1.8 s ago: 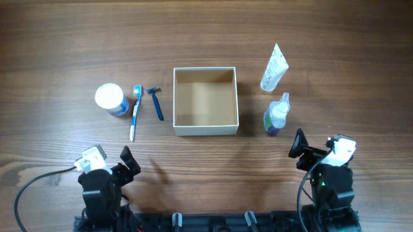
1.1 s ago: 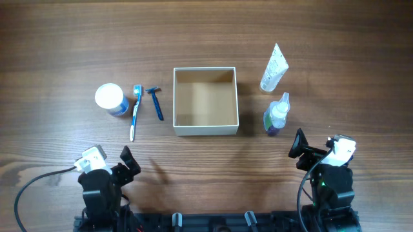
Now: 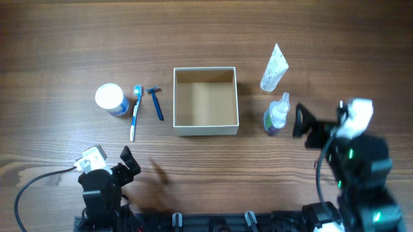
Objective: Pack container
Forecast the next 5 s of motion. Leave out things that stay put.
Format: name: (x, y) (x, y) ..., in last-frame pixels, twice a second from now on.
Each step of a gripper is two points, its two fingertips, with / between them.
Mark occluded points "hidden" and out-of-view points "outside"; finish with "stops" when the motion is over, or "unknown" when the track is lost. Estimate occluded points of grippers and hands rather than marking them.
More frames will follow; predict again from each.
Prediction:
white squeeze tube: (274, 69) (274, 69) (274, 69) (275, 69) (257, 38) (246, 51) (234, 64) (225, 75) stops
robot's right gripper: (299, 103)/(336, 107) (275, 39)/(310, 40) (270, 62)/(291, 63) (280, 65)/(281, 65) (264, 45)/(264, 45) (242, 62)/(243, 62) (222, 59)/(222, 59) (217, 55)/(233, 51) (261, 59)/(293, 57) (270, 101)/(301, 105) (265, 111)/(290, 116)

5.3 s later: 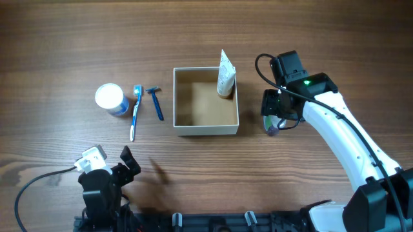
clear soap pump bottle: (277, 115) (278, 114) (264, 110) (224, 97) (204, 87) (196, 83) stops
robot's right gripper: (268, 108)/(289, 111) (276, 108)/(290, 110) (265, 100)/(279, 99) (220, 87)/(233, 84) (225, 90)/(231, 89) (218, 87)/(230, 83) (199, 79)/(215, 70) (171, 70)/(194, 55) (165, 65)/(183, 51) (166, 69)/(182, 55) (167, 65)/(179, 55)

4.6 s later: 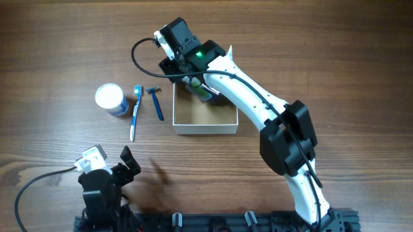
white open cardboard box: (205, 100) (205, 100) (205, 100) (204, 97) (201, 91) stops
clear soap pump bottle: (196, 83) (197, 84) (197, 84) (198, 82) (200, 76) (203, 76) (208, 84) (209, 92) (206, 98) (209, 100) (210, 100)
robot's right gripper: (167, 68)/(183, 56) (167, 64)/(178, 55) (168, 66)/(179, 56) (169, 64)/(177, 58) (177, 60)/(185, 54) (186, 68)/(195, 62) (195, 85)/(203, 79) (192, 88)/(201, 82) (191, 97)/(200, 92) (187, 96)/(205, 83) (209, 73)/(229, 64)

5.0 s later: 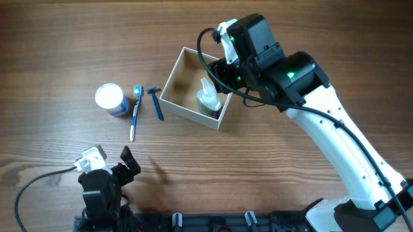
white open cardboard box: (200, 88) (200, 88) (200, 88) (200, 88) (199, 90) (199, 91) (207, 96) (211, 94) (213, 90) (214, 86) (214, 86)
white squeeze tube: (229, 69) (229, 69) (229, 69) (229, 69) (228, 69) (227, 70) (236, 76) (240, 76) (240, 72) (240, 67) (240, 67)
clear soap pump bottle: (210, 100) (210, 100) (210, 100) (210, 100) (210, 101) (211, 102) (218, 107) (219, 106) (220, 102) (221, 98) (221, 98)
robot's right gripper: (210, 72)/(231, 63) (167, 95)/(181, 81) (164, 103)/(172, 96) (166, 109)/(173, 102) (175, 113)/(183, 106) (184, 115)/(186, 113) (192, 119)/(193, 118) (194, 115)/(195, 114) (193, 107)/(194, 102) (188, 107)/(192, 91) (178, 102)/(181, 90)

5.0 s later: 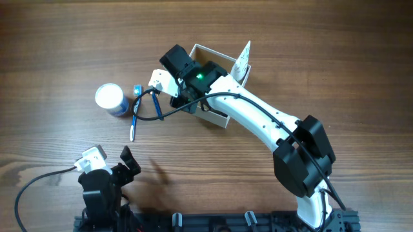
white open cardboard box: (214, 86) (207, 83) (201, 81) (198, 80) (206, 87) stops
white squeeze tube: (240, 67) (230, 61) (220, 54) (215, 51) (230, 64) (229, 62) (225, 58) stops
clear soap pump bottle: (221, 98) (218, 93) (215, 88) (214, 86) (220, 96) (220, 95) stops
robot's left gripper: (98, 162)/(127, 148) (98, 162)/(127, 148) (98, 162)/(127, 148) (98, 162)/(127, 148) (98, 162)/(127, 148) (98, 162)/(127, 148) (98, 162)/(127, 148) (98, 162)/(127, 148) (98, 162)/(127, 148) (93, 141)/(123, 129) (79, 122)/(111, 106)
robot's right gripper: (177, 102)/(181, 91) (179, 105)/(180, 102) (180, 107)/(180, 107) (179, 108)/(179, 108) (181, 110)/(181, 110) (182, 111)/(182, 111) (184, 113)/(184, 112) (171, 116)/(179, 89) (231, 28)/(267, 19) (288, 16)/(319, 33) (288, 20)/(319, 37)

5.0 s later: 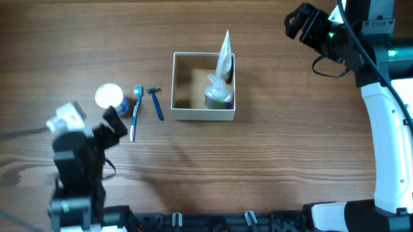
blue jar with white lid: (112, 100) (112, 100) (112, 100) (112, 101) (112, 102) (112, 102) (111, 95) (124, 71) (185, 59) (190, 70) (193, 82)
robot's left gripper: (79, 122)/(111, 106) (87, 76)/(116, 60) (100, 99)/(126, 85) (95, 101)/(121, 88) (88, 94)/(118, 80) (95, 103)/(124, 92) (101, 104)/(122, 95) (106, 64)/(131, 57) (176, 52)/(201, 55) (180, 68)/(203, 71) (181, 71)/(209, 74)

